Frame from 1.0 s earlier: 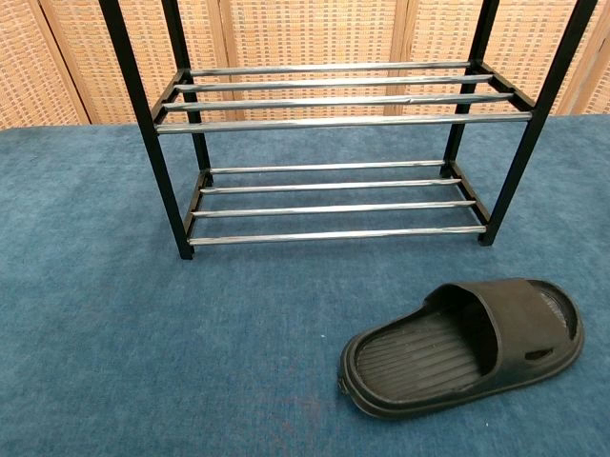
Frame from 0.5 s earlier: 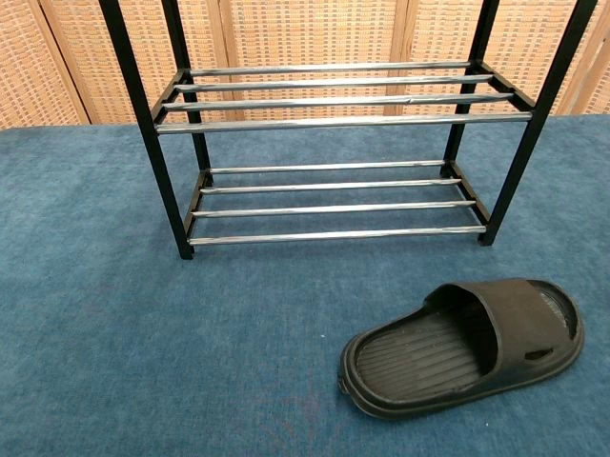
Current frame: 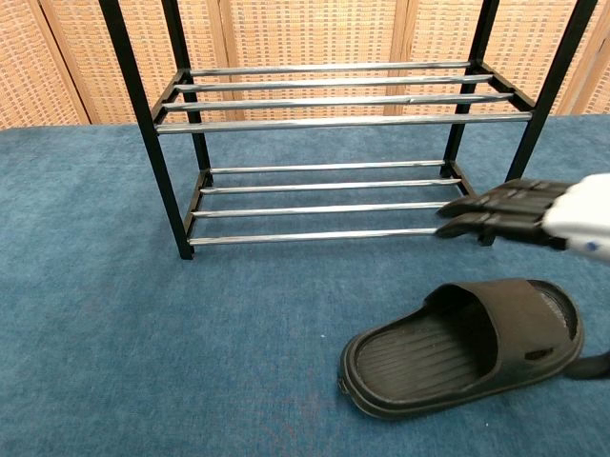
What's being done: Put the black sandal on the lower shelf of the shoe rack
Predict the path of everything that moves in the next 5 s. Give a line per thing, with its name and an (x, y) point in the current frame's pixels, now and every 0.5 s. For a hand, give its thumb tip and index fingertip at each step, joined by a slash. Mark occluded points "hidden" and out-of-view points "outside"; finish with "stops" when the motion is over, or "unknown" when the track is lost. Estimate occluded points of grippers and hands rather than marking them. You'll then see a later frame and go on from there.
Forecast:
black sandal: (464, 347) (464, 347) (463, 346) (458, 344) (425, 348) (369, 312) (336, 238) (325, 203) (339, 184) (328, 178) (322, 189)
five-fingered robot hand: (565, 371)/(437, 233) (472, 405)/(356, 288) (444, 424)/(340, 322) (436, 414)/(351, 328) (419, 420)/(323, 341) (393, 383)/(277, 341) (364, 298)/(259, 287) (348, 258)/(255, 252) (359, 238)/(273, 228) (357, 211)/(269, 206) (377, 226)/(285, 214)

